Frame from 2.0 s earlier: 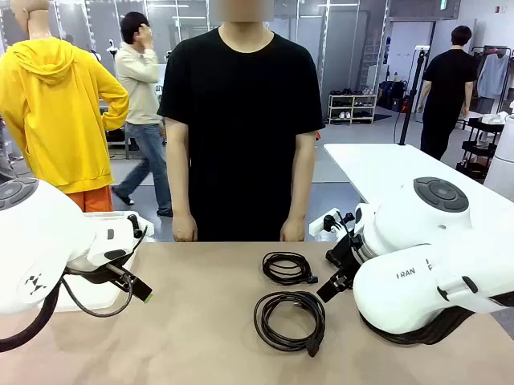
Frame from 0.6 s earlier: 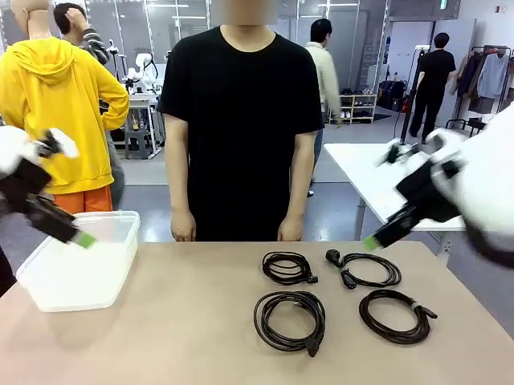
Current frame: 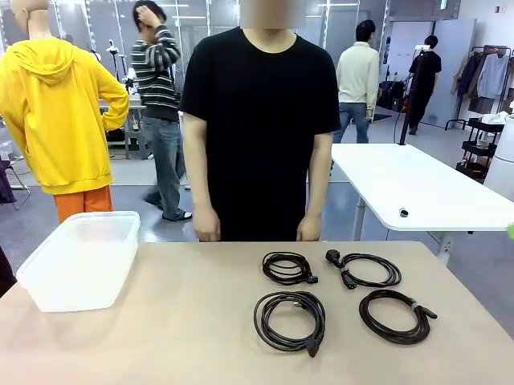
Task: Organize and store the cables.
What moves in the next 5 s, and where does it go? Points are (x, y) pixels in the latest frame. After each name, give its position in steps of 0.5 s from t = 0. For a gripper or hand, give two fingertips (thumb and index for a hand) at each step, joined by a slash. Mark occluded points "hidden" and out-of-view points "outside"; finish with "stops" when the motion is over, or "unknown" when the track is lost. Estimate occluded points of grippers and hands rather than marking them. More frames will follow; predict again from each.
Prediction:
black coiled power cable: (290, 322) (290, 322) (290, 322) (296, 325) (323, 258) (348, 196) (355, 178) (348, 175) hidden hidden (372, 156)
hand on the left: (218, 238)/(212, 246) (267, 273)/(255, 283) (317, 307)/(298, 319) (325, 313)/(313, 326) (332, 240)/(324, 252) (349, 179)/(342, 188) (373, 171)/(367, 181) (400, 197)/(396, 206) outside outside (382, 138)/(379, 147)
hand on the right: (299, 237)/(304, 246) (296, 229)/(300, 237) (294, 221)/(296, 227) (295, 219)/(296, 226) (317, 201)/(320, 210) (342, 166)/(347, 180) (357, 150)/(359, 164) outside outside outside outside
robot's right gripper: outside/(503, 232) outside outside outside outside outside (428, 208)/(406, 215) (381, 225)/(351, 228) (372, 249)/(340, 252) (372, 252)/(340, 255) (363, 259)/(332, 262)

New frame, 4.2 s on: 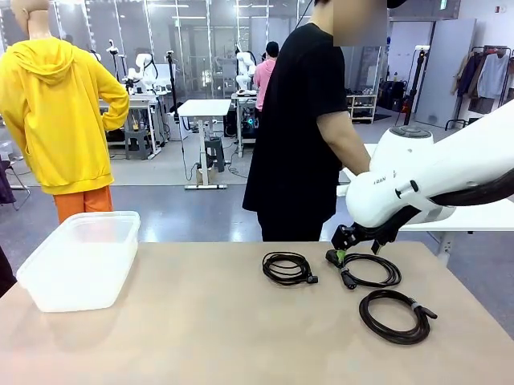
black coiled power cable: hidden hidden (372, 156) (382, 153) (380, 149) (375, 152) (354, 155) hidden hidden hidden (358, 147)
black power cable with grey tie: (365, 269) (365, 269) (365, 269) (365, 269) (365, 269) (365, 269) (369, 261) (371, 254) (367, 258) (337, 273) (287, 302)
hand on the left: outside outside (382, 138)/(379, 147) (385, 139)/(380, 148) (385, 139)/(381, 148) (380, 138)/(378, 150) (362, 142)/(359, 154) (349, 147)/(347, 158) (346, 150)/(343, 160) (349, 147)/(347, 157) (363, 143)/(361, 152)
hand on the right: outside outside outside outside outside outside (350, 137)/(356, 145) (346, 140)/(349, 148) (344, 138)/(348, 146) outside (360, 128)/(363, 136)
robot's right gripper: (373, 253)/(341, 257) (372, 251)/(340, 255) (357, 265)/(327, 267) (359, 270)/(329, 272) (346, 276)/(340, 276) (344, 274)/(341, 274) (351, 265)/(345, 265) (353, 248)/(347, 248) (353, 255)/(347, 255) (320, 265)/(313, 265) (263, 297)/(255, 298)

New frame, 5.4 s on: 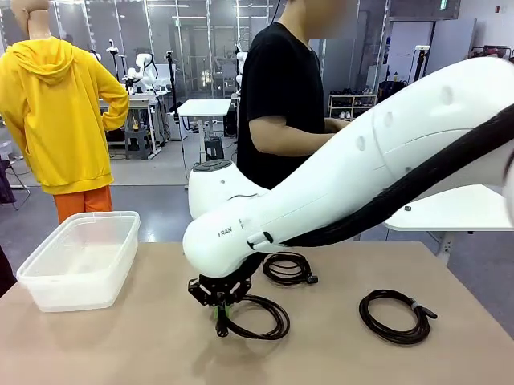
hand on the left: outside outside outside outside (359, 120)/(365, 129) (359, 120)/(365, 128) (359, 119)/(365, 126) (361, 121)/(367, 127) (363, 126)/(368, 133) (364, 132)/(368, 140) (366, 138)/(369, 147)
hand on the right: (353, 122)/(358, 130) (355, 120)/(360, 128) (355, 115)/(360, 124) outside (349, 115)/(355, 122) (349, 114)/(356, 120) (350, 113)/(358, 118) (351, 114)/(361, 119) (352, 117)/(361, 123) (351, 120)/(360, 128) (351, 124)/(359, 133)
robot's left gripper: outside outside outside (12, 209)/outside (110, 247)/(80, 241) (173, 260)/(133, 257) (180, 258)/(140, 255) (194, 270)/(152, 270) (230, 281)/(188, 289) (239, 300)/(198, 305) (239, 315)/(199, 319)
robot's right gripper: (226, 316)/(218, 316) (233, 318)/(201, 317) (239, 303)/(205, 302) (300, 267)/(262, 263) (378, 267)/(349, 264) (435, 258)/(416, 259) (440, 261)/(423, 264) (446, 265)/(433, 270) (492, 284)/(495, 296) (500, 288)/(503, 303) (500, 288)/(503, 302)

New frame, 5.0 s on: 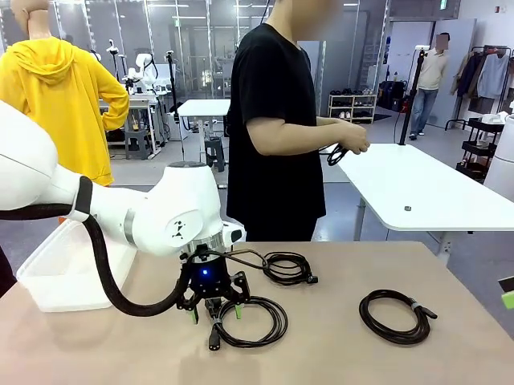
black coiled power cable: (337, 148) (340, 152) (343, 156) (346, 161) (349, 168) (328, 177) (317, 189) (340, 228) (361, 259) (365, 266) (366, 266)
black power cable with grey tie: (247, 321) (247, 321) (247, 321) (246, 314) (243, 302) (232, 279) (219, 257) (153, 226) (95, 218) (84, 234) (86, 252)
hand on the left: (366, 138)/(369, 147) (365, 144)/(366, 152) (364, 149)/(363, 158) (356, 155)/(356, 165) (343, 160)/(347, 173) (323, 177)/(322, 188) (310, 190)/(306, 203) (314, 200)/(315, 213) (273, 213)/(271, 222) (243, 227)/(237, 234) (243, 240)/(237, 248)
hand on the right: (351, 124)/(359, 133) (354, 131)/(362, 140) (358, 138)/(365, 147) (357, 149)/(365, 160) (353, 161)/(364, 176) (339, 171)/(345, 183) (334, 187)/(339, 197) (354, 227)/(364, 235) (368, 259)/(382, 271) (357, 248)/(368, 261) (337, 217)/(339, 225)
robot's left gripper: (239, 315)/(199, 319) (235, 316)/(198, 320) (216, 322)/(214, 322) (220, 322)/(211, 322) (221, 293)/(213, 294) (206, 244)/(198, 245) (204, 250)/(196, 250) (134, 203)/(127, 204) (64, 203)/(58, 203) (56, 226)/(50, 226) (79, 247)/(67, 247)

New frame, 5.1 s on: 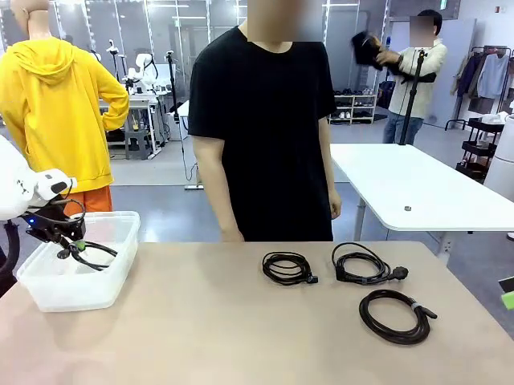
small black coiled cable: (288, 269) (288, 269) (288, 269) (284, 257) (317, 224) (342, 193) (356, 168) (369, 143) (365, 140) (360, 144) (354, 144)
hand on the left: (243, 243)/(237, 251) (272, 239)/(266, 249) (293, 245)/(288, 255) (296, 240)/(291, 248) (326, 209)/(319, 217) (350, 182)/(342, 191) (364, 164)/(357, 171) (378, 145)/(372, 152) (377, 140)/(372, 148) (376, 147)/(369, 153) (372, 140)/(371, 148)
hand on the right: (333, 211)/(333, 218) (339, 221)/(340, 230) (333, 221)/(333, 229) (335, 206)/(336, 213) (341, 192)/(342, 200) (350, 174)/(352, 182) (360, 153)/(364, 160) (370, 131)/(375, 138) (370, 128)/(377, 136) (366, 131)/(373, 139) (360, 129)/(367, 137)
robot's left gripper: (83, 246)/(64, 247) (87, 236)/(57, 239) (88, 235)/(57, 238) (88, 236)/(57, 239) (89, 228)/(59, 228) (72, 216)/(52, 204) (51, 257)/(36, 240) (42, 256)/(28, 238) stops
robot's right gripper: (500, 289)/(503, 302) (500, 289)/(503, 302) (500, 289)/(503, 302) (500, 289)/(503, 302) (500, 289)/(503, 302) (500, 289)/(503, 302) (500, 289)/(504, 302) (500, 289)/(504, 302) (500, 289)/(504, 302) (494, 283)/(497, 298) (467, 273)/(469, 296)

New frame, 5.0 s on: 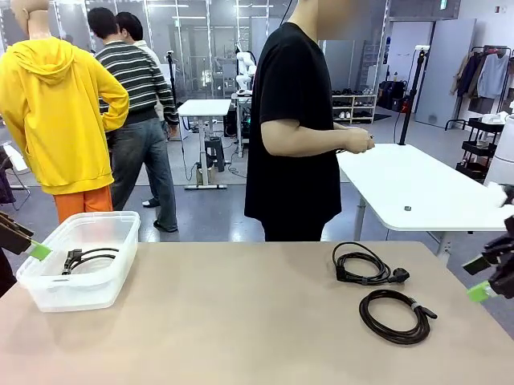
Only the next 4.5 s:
black coiled power cable: (366, 266) (366, 266) (366, 266) (366, 266) (366, 266) (366, 266) (360, 256) (352, 245) (326, 257) (288, 284)
hand on the left: (372, 140)/(371, 148) (371, 134)/(371, 142) (371, 127)/(370, 136) (370, 124)/(370, 132) outside outside outside outside outside (377, 131)/(375, 139)
robot's right gripper: (467, 273)/(469, 296) (416, 246)/(427, 271) (376, 241)/(382, 261) (367, 256)/(371, 274) (364, 267)/(366, 286) (361, 278)/(361, 283) (360, 276)/(360, 280) (355, 257)/(355, 261) (324, 264)/(323, 268) (283, 296)/(282, 301)

